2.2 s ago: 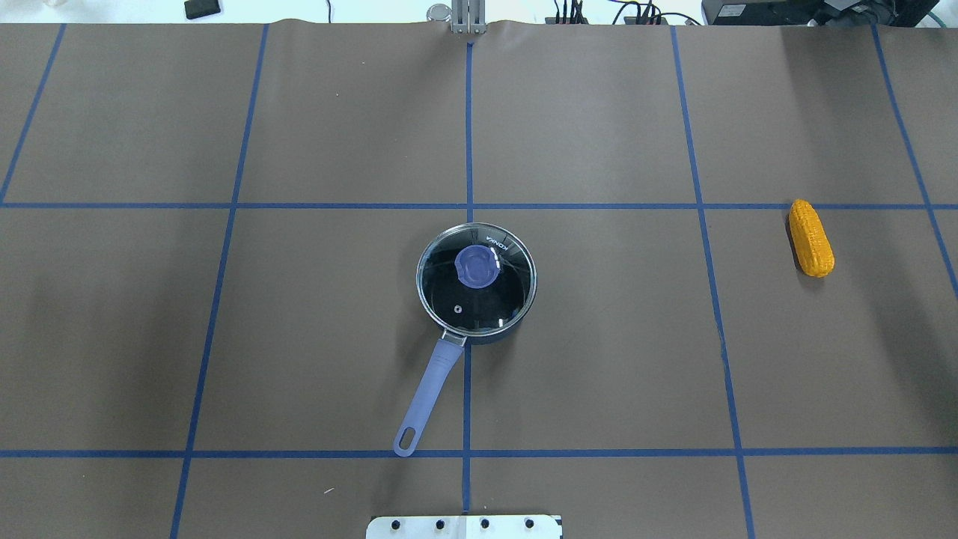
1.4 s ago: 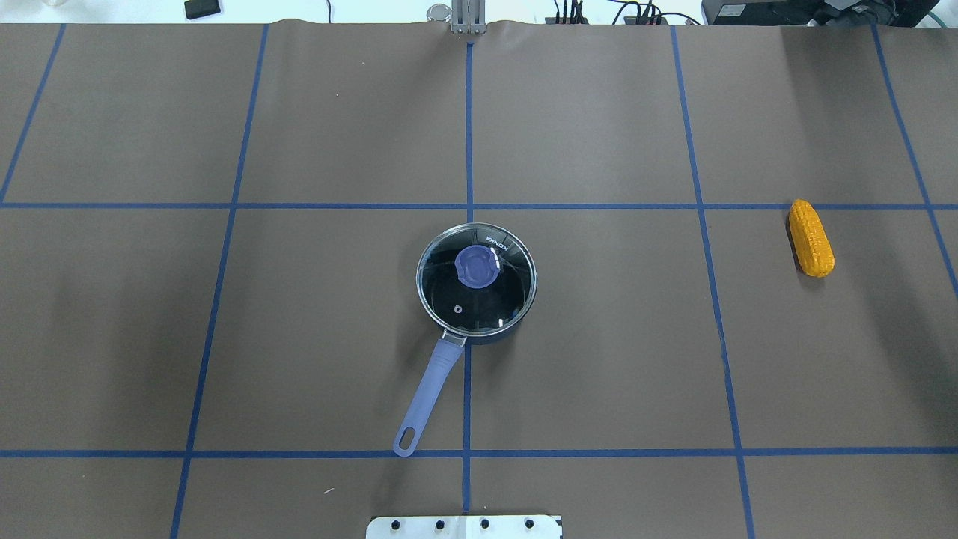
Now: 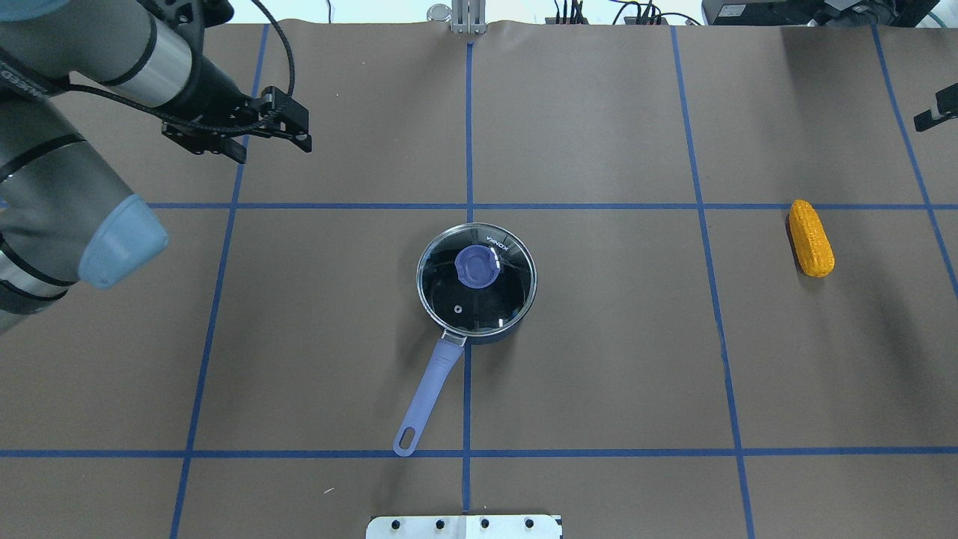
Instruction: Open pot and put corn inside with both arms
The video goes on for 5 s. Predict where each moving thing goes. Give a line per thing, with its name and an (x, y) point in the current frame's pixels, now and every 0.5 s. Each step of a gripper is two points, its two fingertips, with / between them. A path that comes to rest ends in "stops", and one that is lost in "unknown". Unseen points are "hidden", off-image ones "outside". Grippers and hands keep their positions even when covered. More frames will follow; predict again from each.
glass lid with blue knob: (476, 279) (476, 279) (476, 279) (476, 279) (476, 279) (476, 279) (477, 278) (477, 275) (473, 258) (416, 234) (316, 209)
robot's left gripper: (249, 156)/(309, 146) (333, 181)/(398, 173) (399, 202)/(469, 197) (445, 249)/(513, 247) (450, 266)/(513, 266) (452, 269)/(511, 271) (451, 269)/(506, 272) (457, 267)/(498, 269) (453, 251)/(495, 251) (419, 214)/(463, 214) (301, 182)/(344, 187)
robot's right gripper: (918, 124)/outside (875, 119)/(928, 124) (835, 142)/(887, 143) (820, 172)/(872, 169) (810, 196)/(858, 191) (807, 197)/(855, 192) (805, 195)/(853, 190) (805, 196)/(853, 191) (803, 197)/(851, 192) (786, 208)/(833, 203) (778, 221)/(826, 215)

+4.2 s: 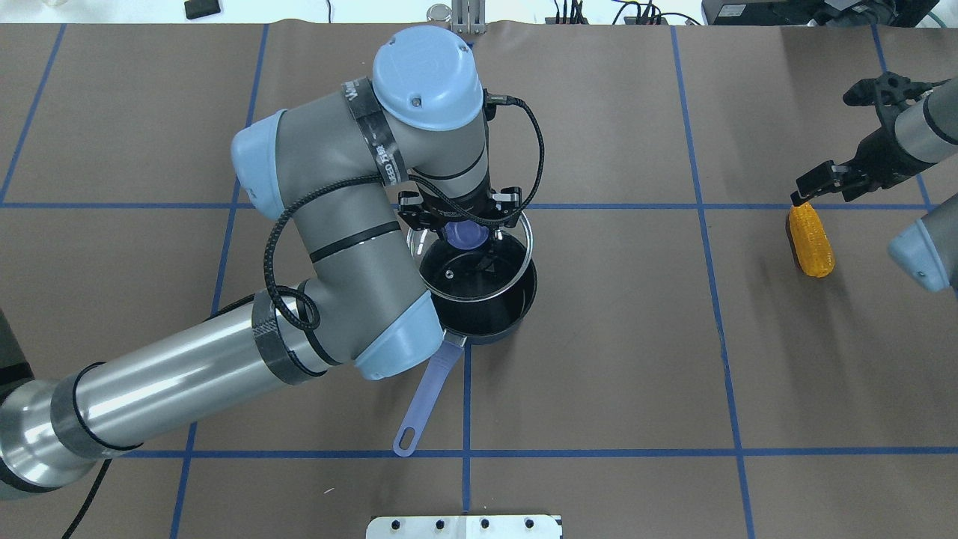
glass lid with blue knob: (470, 247) (371, 223) (271, 198) (178, 192) (152, 209) (127, 226) (111, 235) (107, 237) (108, 237) stops
yellow corn cob: (810, 238) (810, 238) (810, 238) (810, 238) (810, 238) (810, 238) (810, 238) (810, 238) (810, 238) (801, 231) (799, 199)
robot's left gripper: (445, 232)/(489, 231) (365, 200)/(409, 201) (251, 173)/(293, 180) (149, 175)/(187, 187) (105, 200)/(140, 214) (94, 212)/(127, 225) (81, 221)/(114, 235) stops
robot's right gripper: (796, 201)/(844, 196) (778, 215)/(826, 209) (783, 223)/(831, 217) (797, 227)/(846, 218) (802, 230)/(852, 221) (793, 234)/(842, 224) (788, 236)/(835, 226) (792, 235)/(824, 229) (799, 236)/(818, 233) (791, 227)/(809, 224) (788, 194)/(806, 193)

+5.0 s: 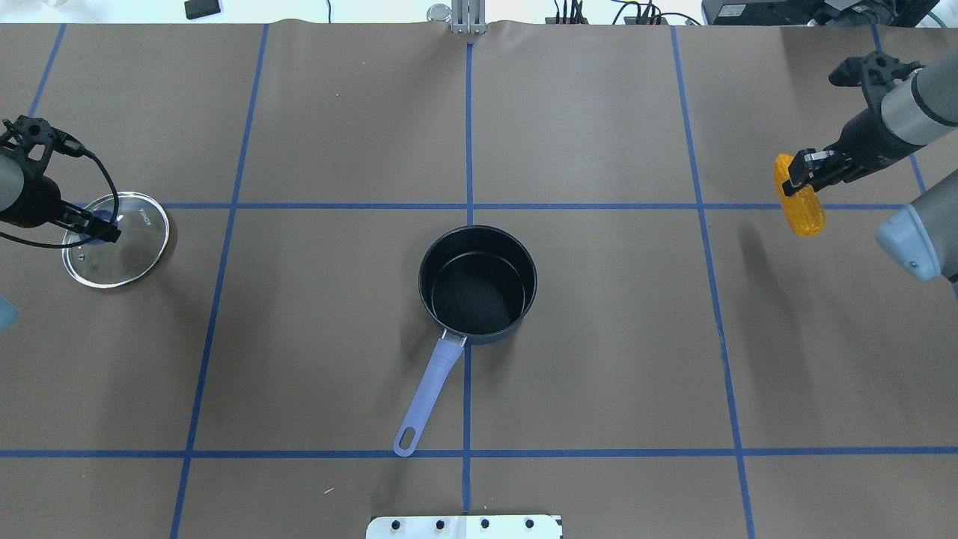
yellow corn cob: (799, 196) (730, 202) (661, 207) (575, 252) (512, 286) (487, 281) (484, 287) (484, 294) (475, 294) (463, 289) (463, 289)
robot's left gripper: (79, 220)/(116, 235) (76, 214)/(123, 234) (86, 203)/(132, 223) (40, 175)/(86, 193) outside/(36, 176) outside/(10, 172) outside outside outside outside outside
robot's right gripper: (786, 191)/(805, 189) (758, 164)/(779, 164) (656, 187)/(678, 191) (567, 233)/(590, 239) (504, 267)/(528, 272) (478, 263)/(501, 268) (480, 263)/(502, 267) (478, 278)/(500, 282) (467, 266)/(508, 273) (521, 180)/(582, 185) (703, 128)/(761, 120)

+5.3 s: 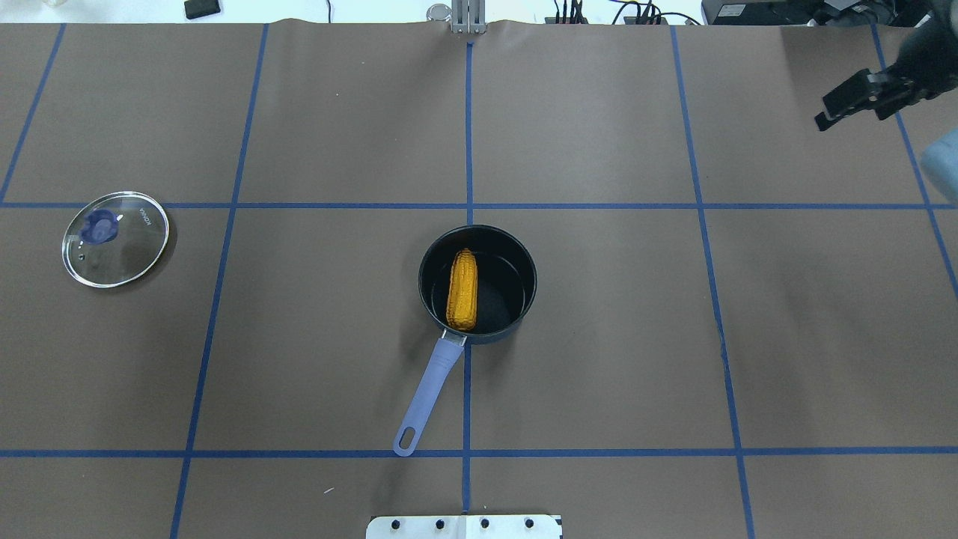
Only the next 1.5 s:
robot's right gripper: (816, 126)/(872, 115) (940, 129)/outside outside outside

